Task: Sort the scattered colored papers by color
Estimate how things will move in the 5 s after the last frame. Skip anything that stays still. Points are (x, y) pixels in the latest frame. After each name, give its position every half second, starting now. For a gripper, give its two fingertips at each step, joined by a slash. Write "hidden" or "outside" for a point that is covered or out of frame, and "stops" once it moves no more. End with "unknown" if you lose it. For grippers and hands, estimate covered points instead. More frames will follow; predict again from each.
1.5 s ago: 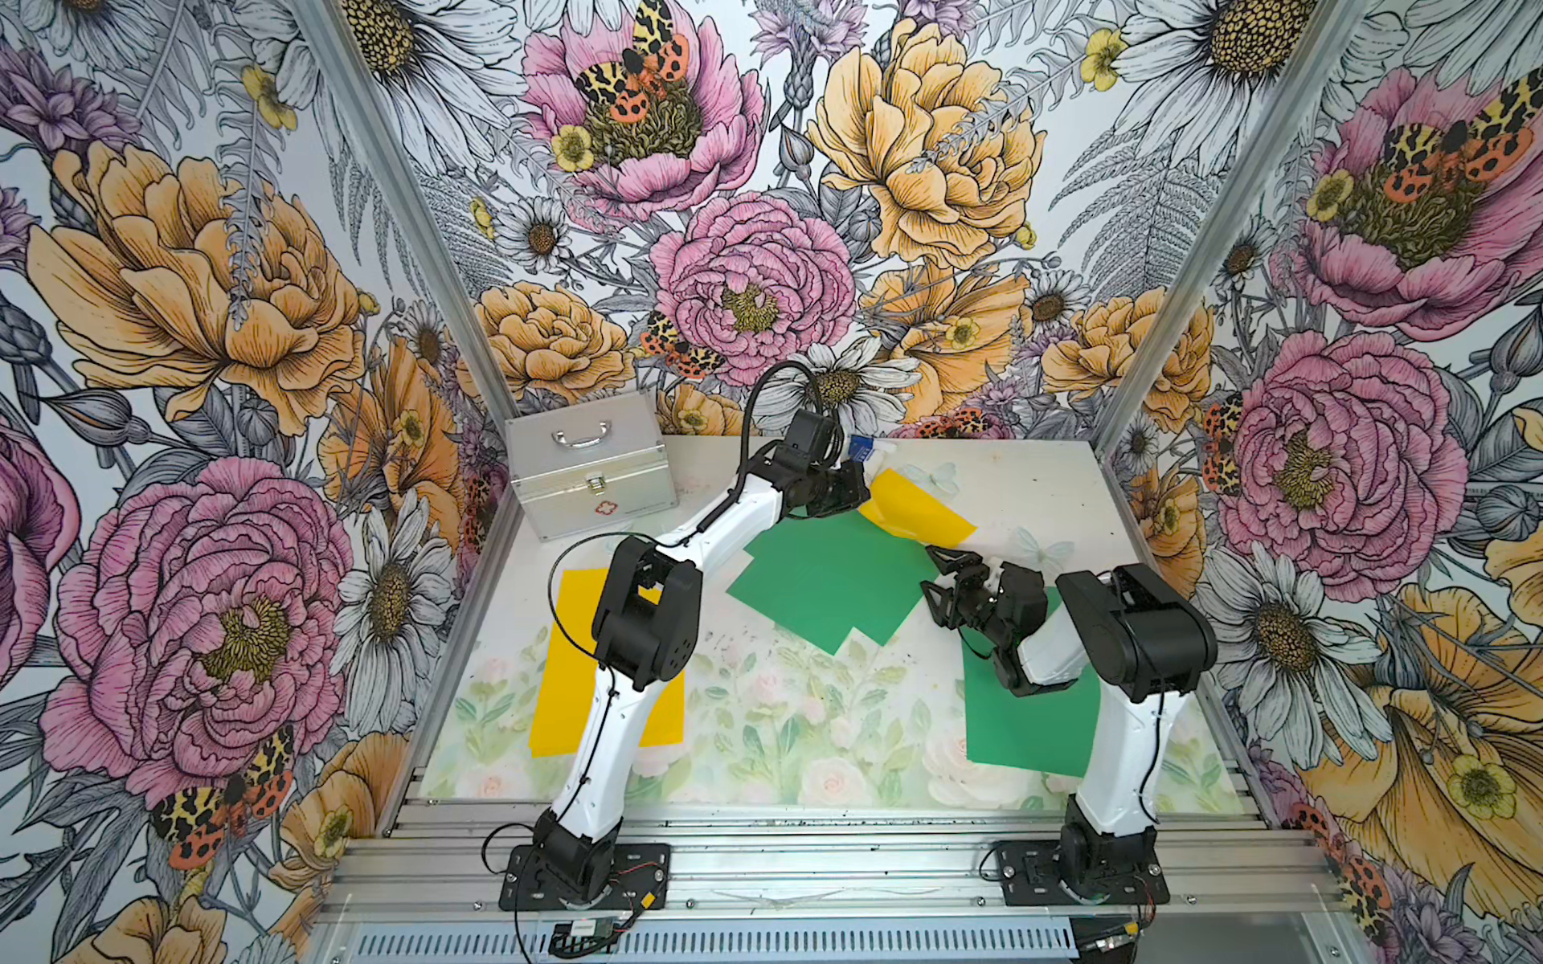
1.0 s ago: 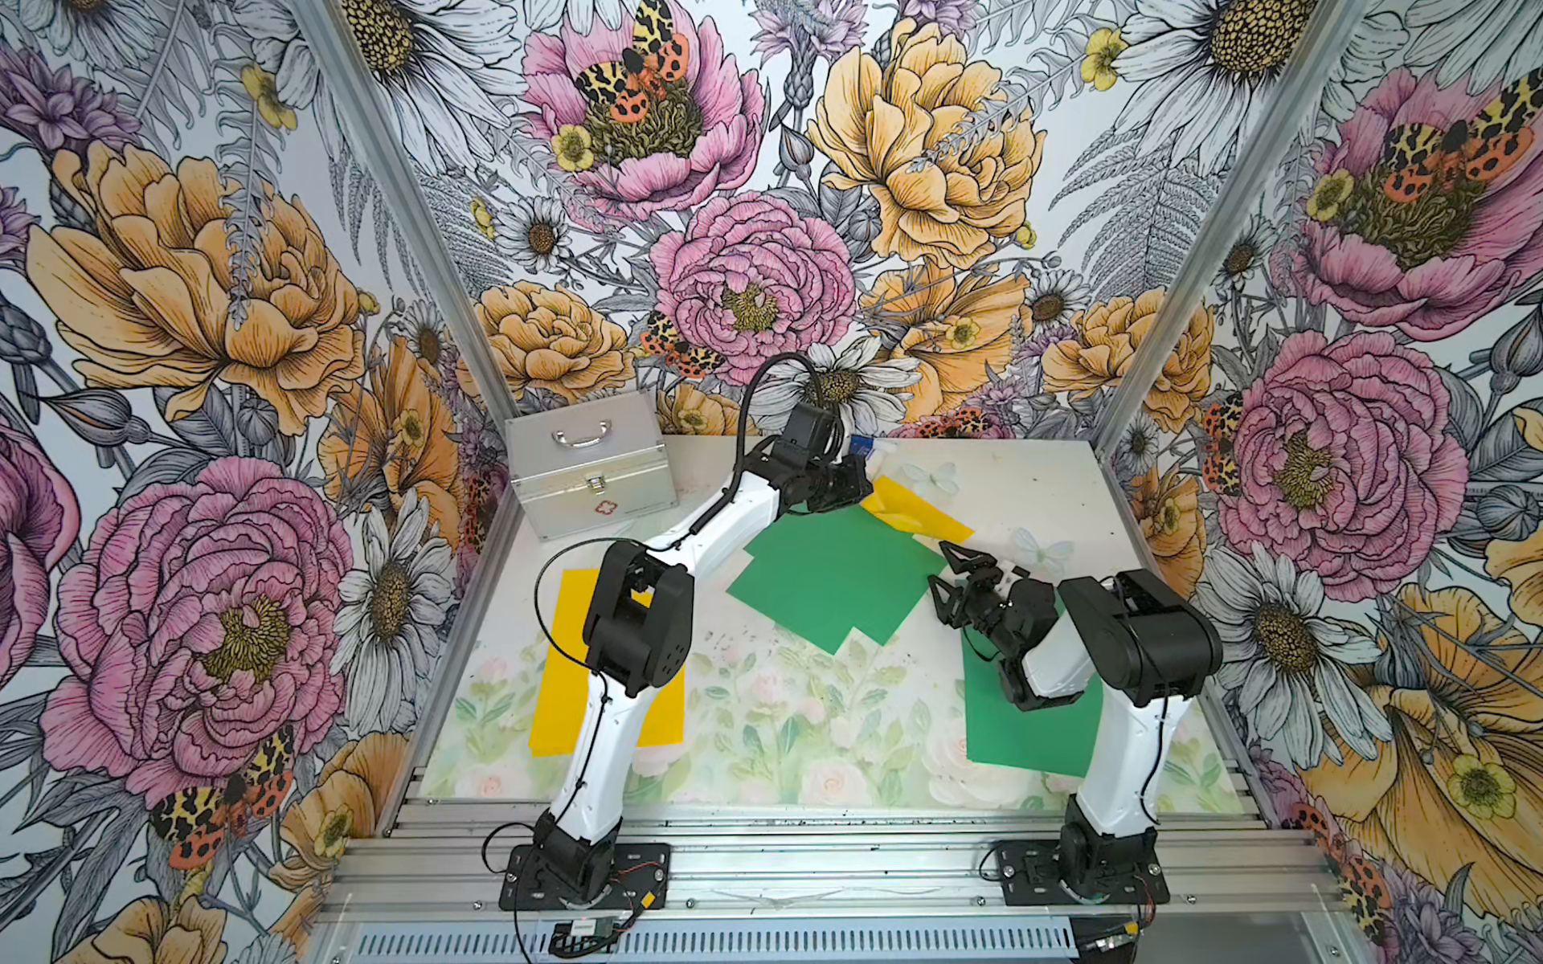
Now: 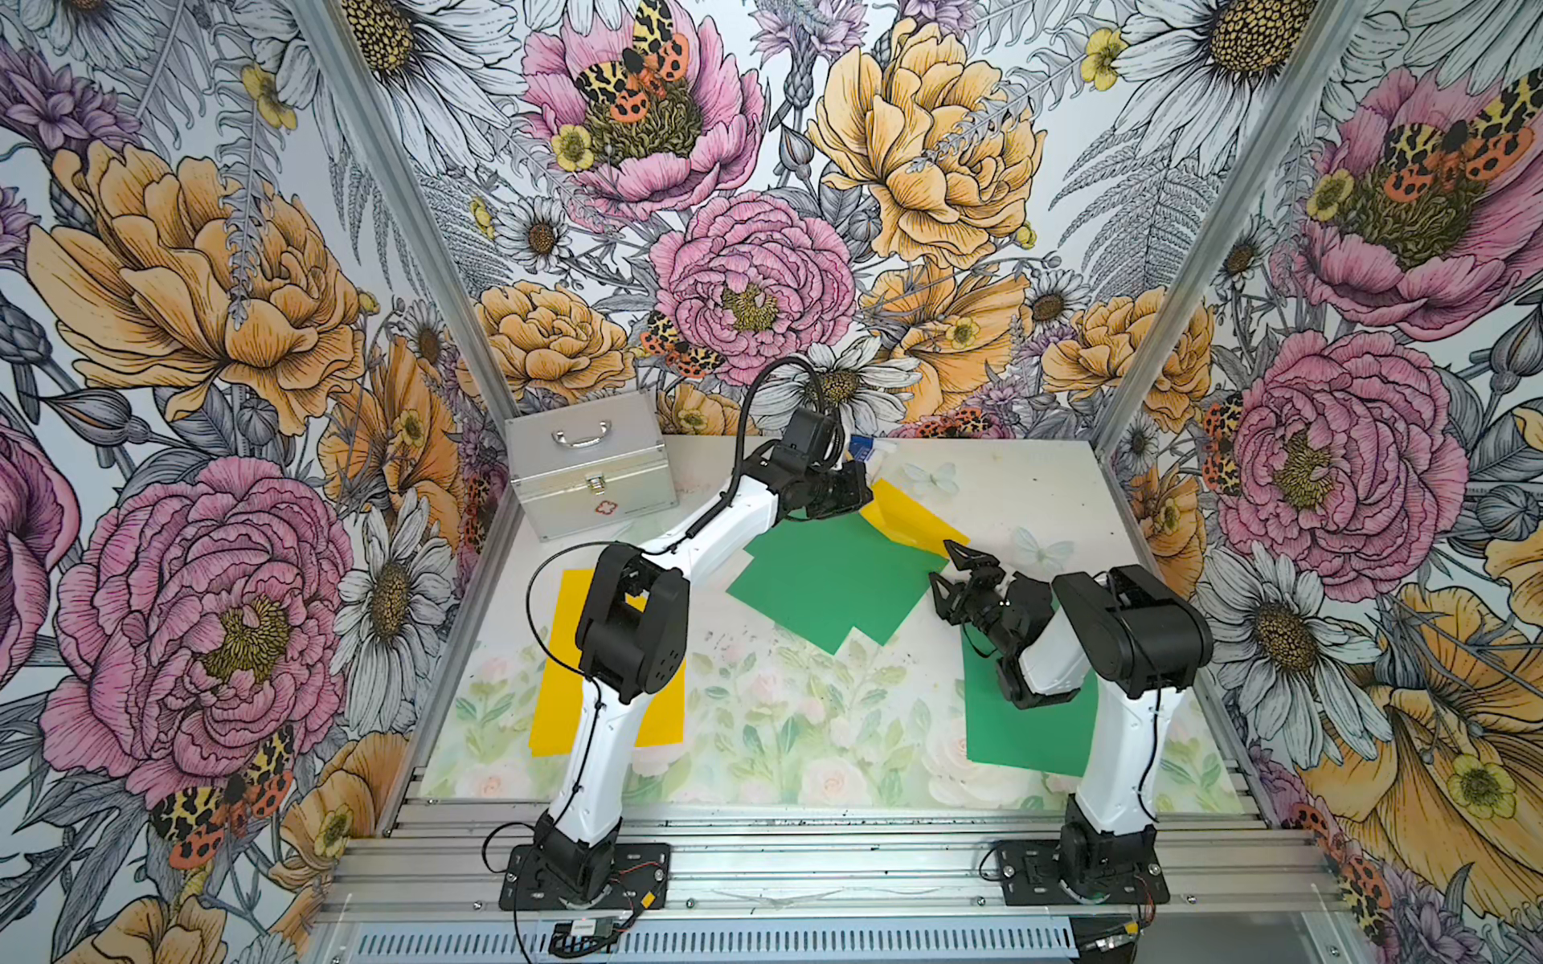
yellow paper sheet: (902, 523) (900, 525) (897, 527) (887, 534) (912, 487) (863, 492) (754, 541) (644, 594) (618, 632) (615, 648) (615, 651)
robot's left gripper: (872, 497)/(873, 497) (873, 508)/(874, 508) (877, 499)/(878, 499) (831, 530)/(877, 521) (703, 547)/(756, 527) (650, 572)/(703, 546) (605, 582)/(657, 550) (541, 596)/(591, 553) (539, 613)/(584, 565) (563, 643)/(600, 592) (589, 653)/(624, 602)
robot's right gripper: (948, 542)/(933, 572) (947, 543)/(933, 571) (941, 549)/(937, 557) (942, 543)/(942, 544) (937, 452)/(938, 453) (839, 457)/(840, 457) (748, 531)/(748, 530) (641, 542)/(641, 542) (657, 559)/(658, 559) (676, 598)/(676, 598) (671, 593)/(671, 593)

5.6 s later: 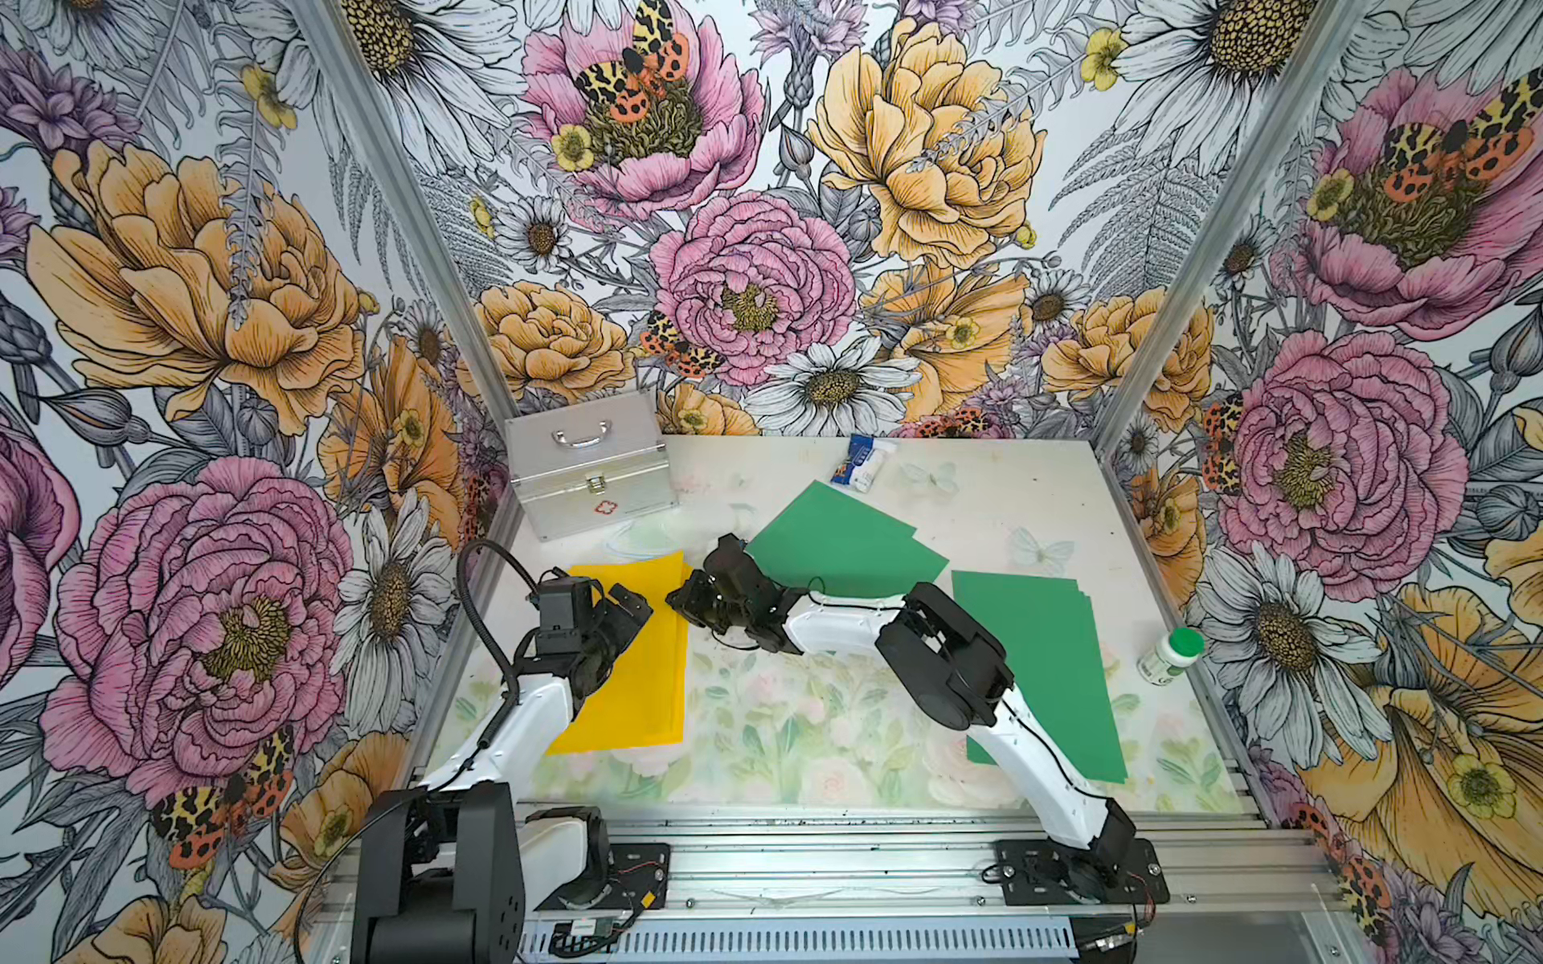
robot's left gripper: (608, 649)/(643, 601) (613, 657)/(647, 609) (616, 657)/(650, 609) (630, 602)/(667, 560) (725, 536)/(762, 508) (743, 547)/(781, 522) (746, 546)/(784, 521) (751, 545)/(789, 521) (760, 542)/(797, 518) (765, 542)/(802, 518) (741, 536)/(778, 508)
robot's right gripper: (668, 596)/(669, 597) (672, 601)/(673, 602) (685, 597)/(703, 609) (819, 505)/(849, 523) (913, 526)/(944, 544) (928, 544)/(964, 563) (926, 549)/(961, 569) (914, 541)/(944, 562) (905, 545)/(927, 564) (894, 553)/(901, 559) (876, 546)/(878, 548)

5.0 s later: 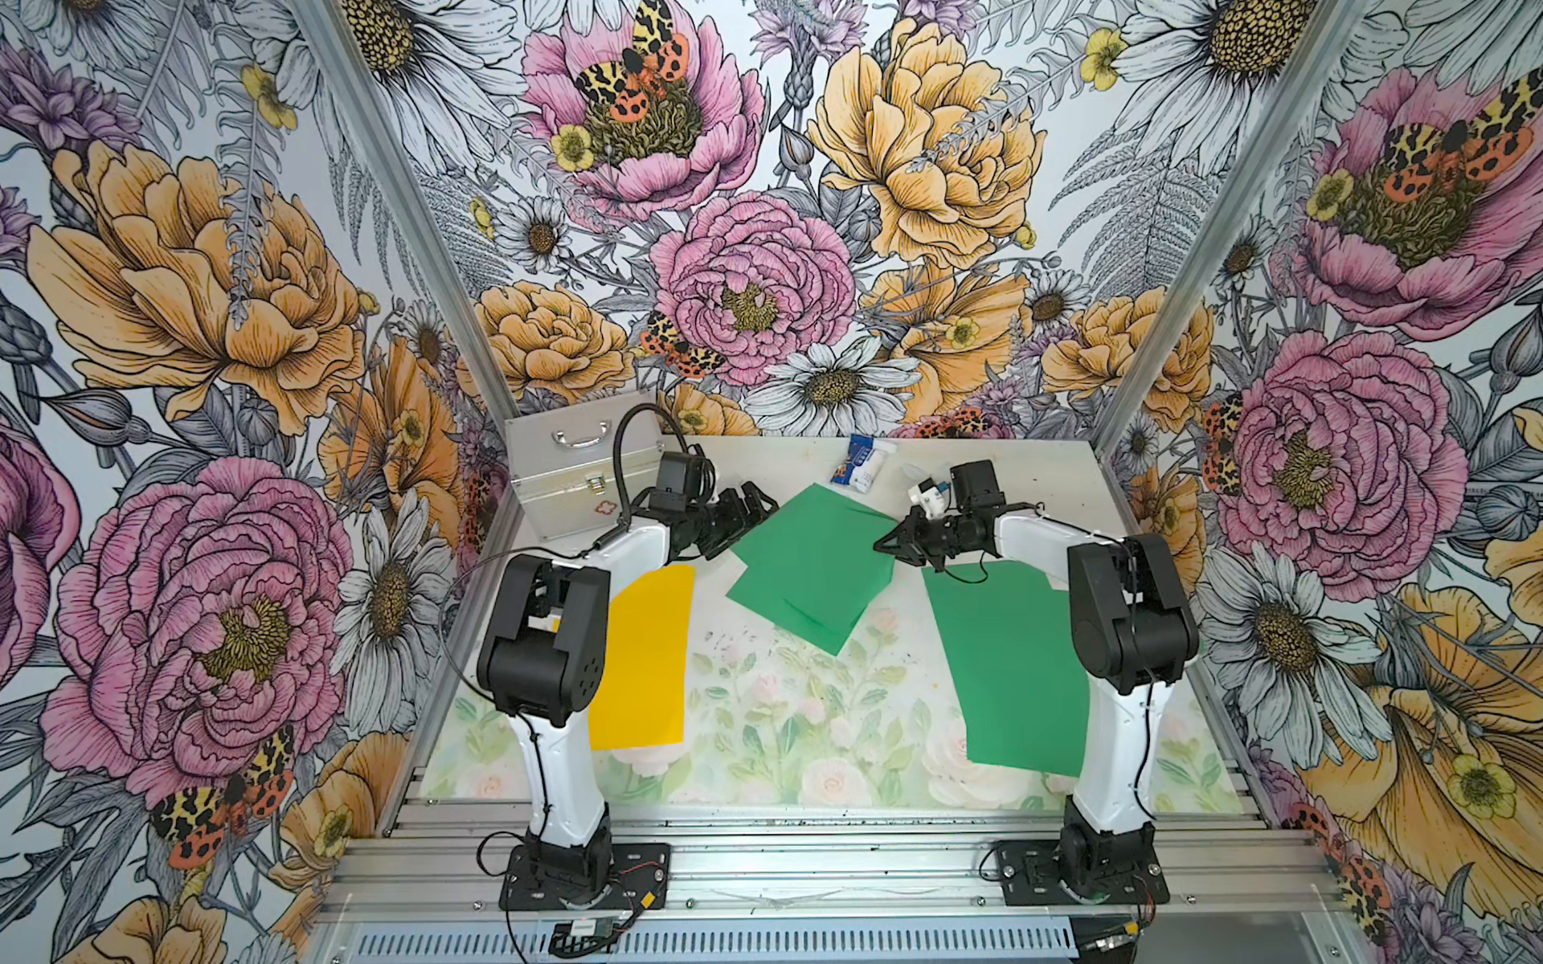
green paper sheet: (820, 554) (820, 535) (817, 530) (817, 542) (820, 550) (808, 555) (778, 568) (770, 569) (792, 548) (870, 535) (957, 542)
robot's left gripper: (741, 536)/(778, 508) (750, 610)/(783, 575) (781, 610)/(795, 568) (799, 587)/(799, 567) (798, 575)/(798, 574) (782, 549)/(782, 548) (759, 540)/(760, 539) (759, 548)/(760, 547) (800, 530)/(800, 530) (879, 516)/(881, 516) (977, 530)/(978, 530)
robot's right gripper: (876, 546)/(878, 548) (872, 526)/(873, 527) (865, 515)/(866, 516) (866, 528)/(867, 529) (875, 544)/(885, 554) (900, 536)/(918, 549) (904, 551)/(923, 563) (926, 554)/(943, 567) (944, 562)/(960, 576) (988, 518)/(1012, 539) (1074, 510)/(1099, 538)

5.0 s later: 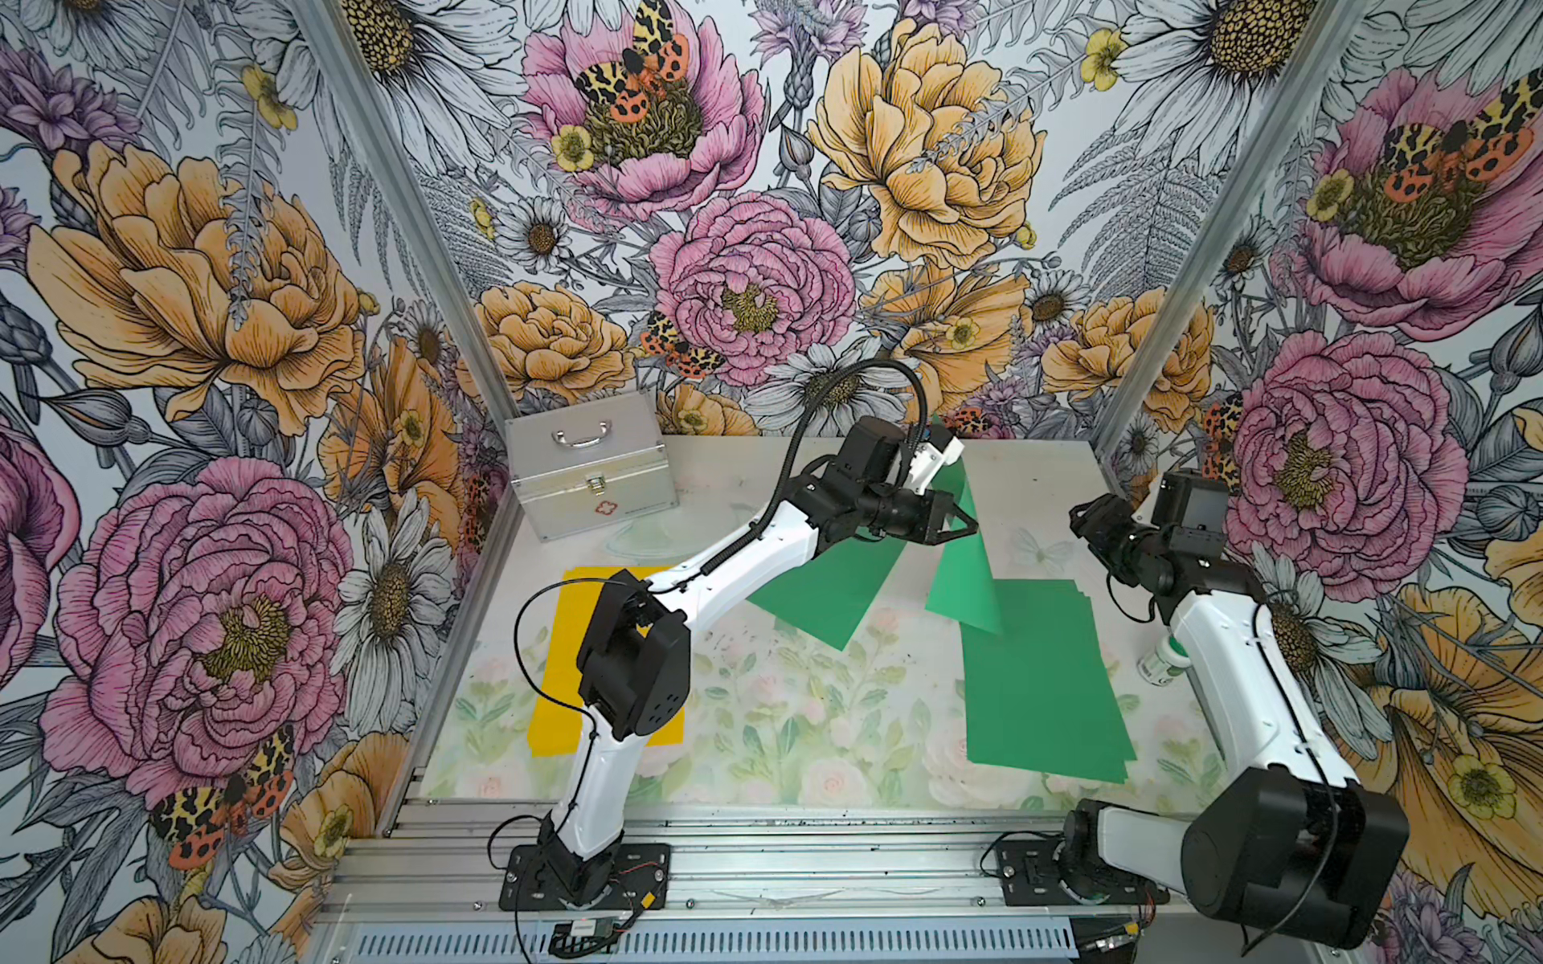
green paper sheet: (957, 542) (1056, 590) (1080, 622) (1046, 651) (1039, 656) stops
robot's left gripper: (977, 530)/(978, 530) (1069, 557)/(1070, 558) (1038, 624)/(1039, 623) (1012, 642)/(1013, 642) (1004, 648)/(1005, 648) (994, 662)/(995, 662) (995, 665)/(996, 664) (959, 651)/(1003, 637) (872, 627)/(927, 619) (796, 574)/(855, 565) (732, 578)/(778, 554)
robot's right gripper: (1074, 510)/(1099, 538) (1138, 496)/(1164, 530) (1103, 549)/(1107, 554) (1075, 574)/(1076, 575) (1041, 610)/(1041, 611) (1036, 620)/(1037, 621) (1028, 634)/(1029, 635) (1027, 629)/(1028, 630) (1026, 603)/(1035, 612) (970, 524)/(1010, 555) (925, 497)/(960, 524)

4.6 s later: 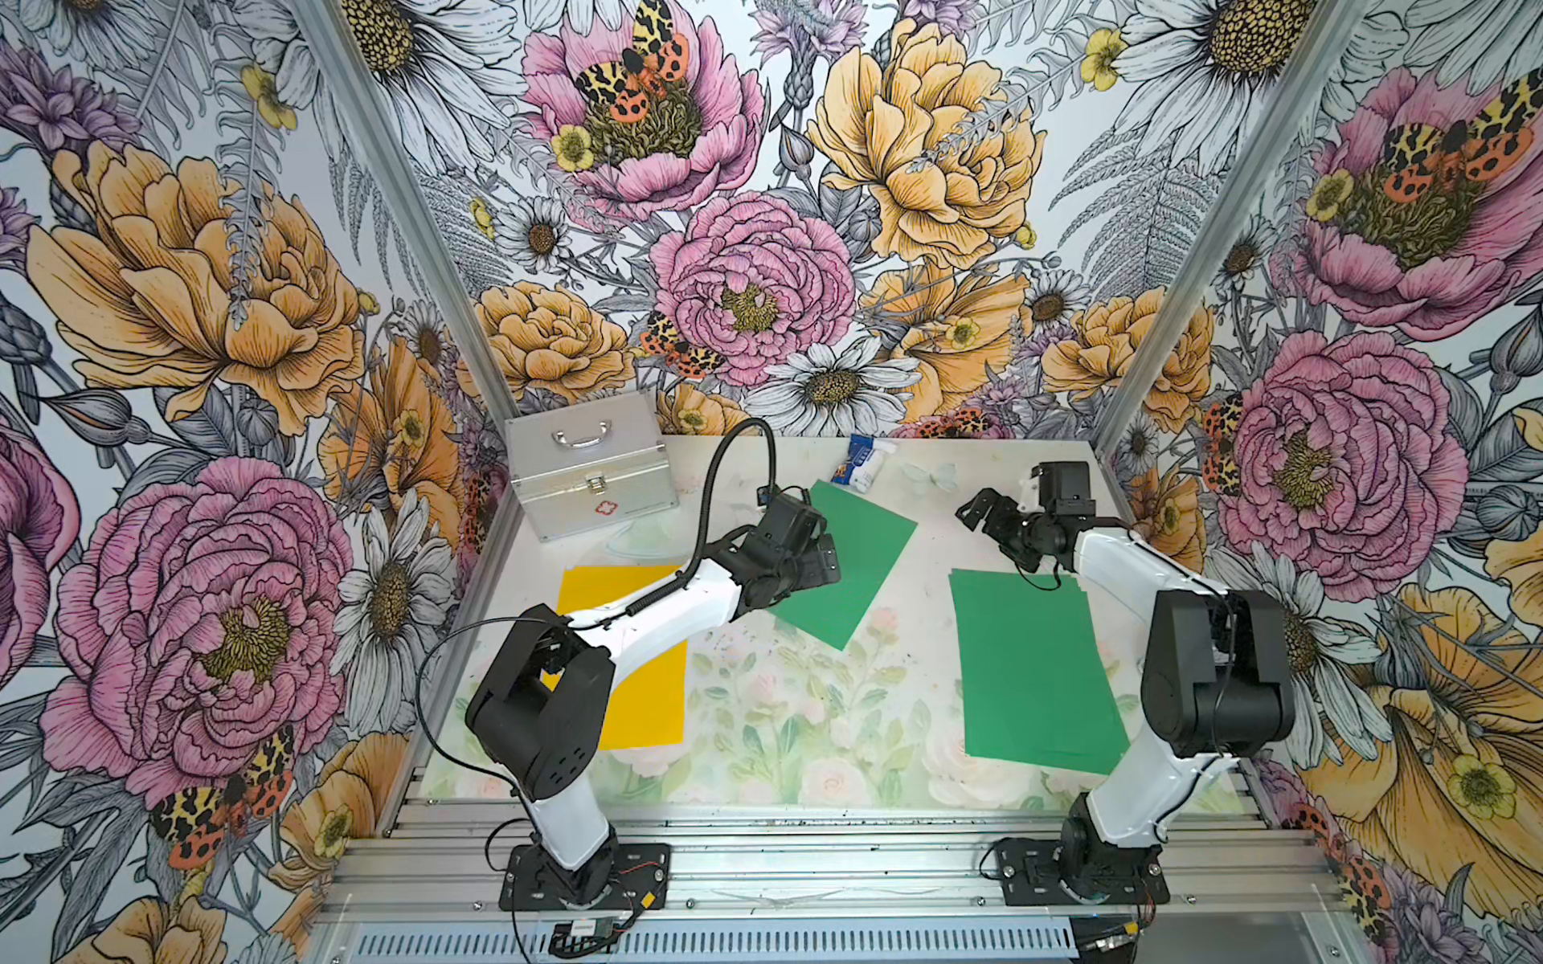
robot's left gripper: (772, 570)/(830, 558) (728, 572)/(771, 546) (738, 576)/(774, 547) (734, 580)/(771, 550) (729, 590)/(767, 560) (737, 582)/(775, 553) (743, 579)/(780, 551) (741, 583)/(780, 556) (755, 538)/(791, 522) (781, 509)/(806, 508) (798, 511)/(801, 511)
robot's right gripper: (958, 512)/(998, 543) (921, 496)/(954, 522) (911, 500)/(938, 527) (897, 496)/(923, 522) (882, 502)/(908, 525) (867, 514)/(889, 533) (863, 529)/(870, 535) (865, 519)/(868, 521) stops

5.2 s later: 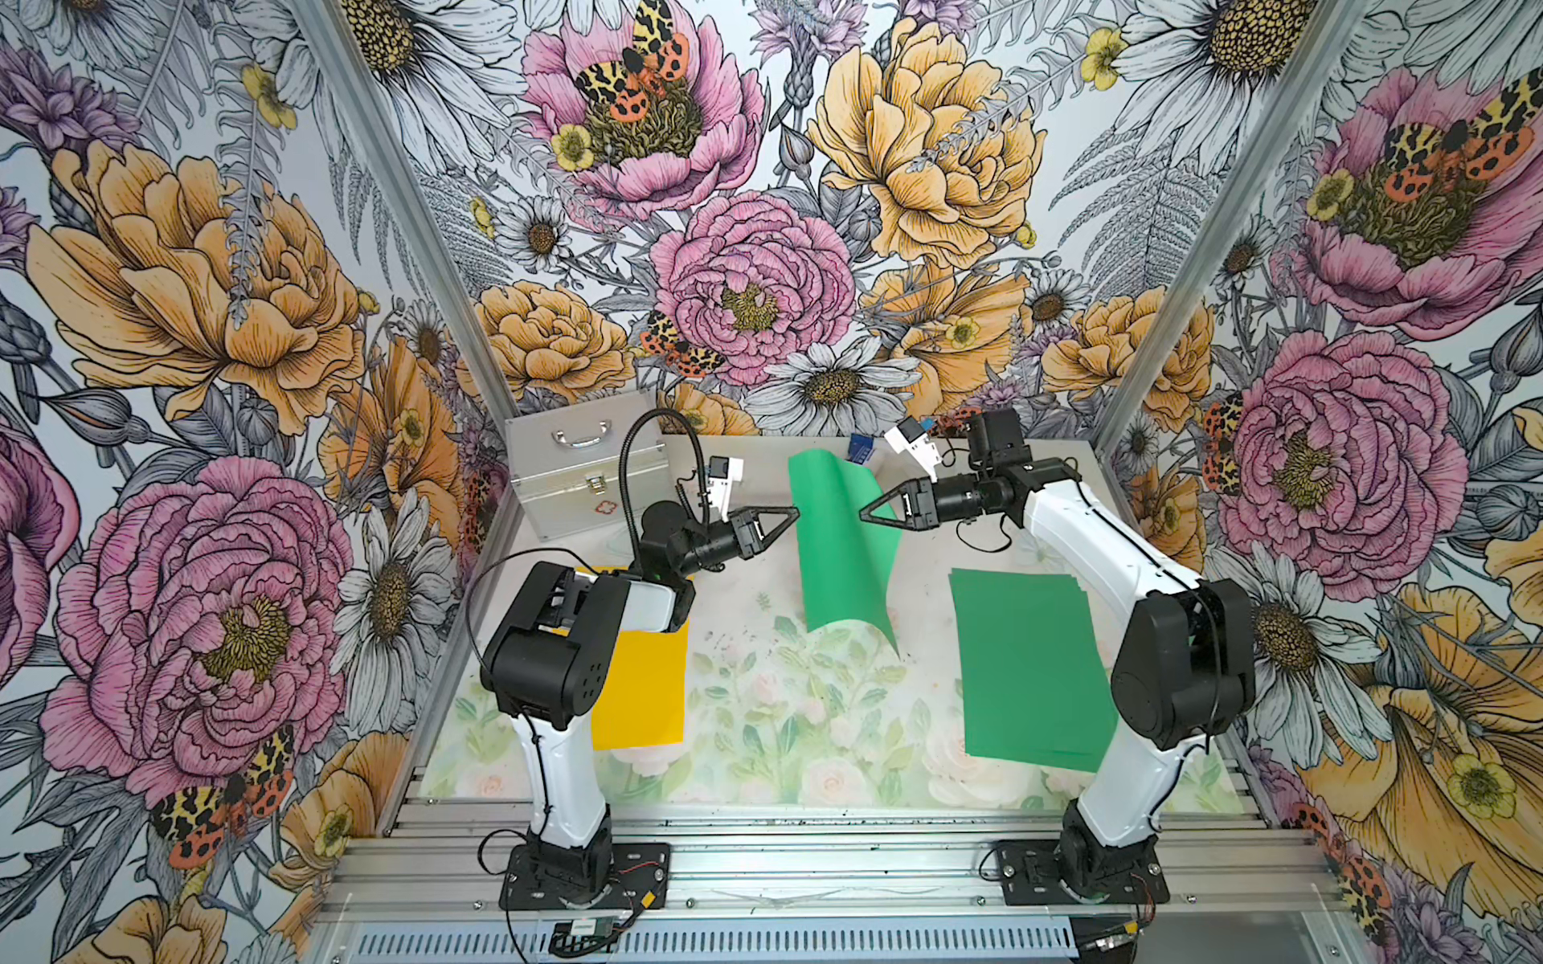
green paper sheet: (841, 542) (841, 540) (844, 542) (848, 525) (874, 509) (962, 529) (1043, 557) (1062, 611) (1054, 657) (1046, 670) (1035, 665)
robot's left gripper: (797, 514)/(799, 514) (795, 512)/(796, 512) (794, 513)/(795, 513) (792, 487)/(793, 487) (900, 469)/(901, 469) (1008, 502)/(1008, 502) (1046, 518)/(1047, 518) (1018, 553)/(1018, 552) (982, 623)/(983, 623) (976, 616)/(977, 616) (962, 601)/(963, 601)
robot's right gripper: (860, 516)/(861, 516) (860, 515)/(867, 515) (919, 497)/(950, 503) (954, 508)/(996, 519) (998, 502)/(1000, 503) (1063, 489)/(1064, 490) (1099, 488)/(1100, 489) (1074, 508)/(1076, 508) (1043, 560)/(1044, 560) (1023, 605)/(1024, 605) (1020, 611)/(1021, 611)

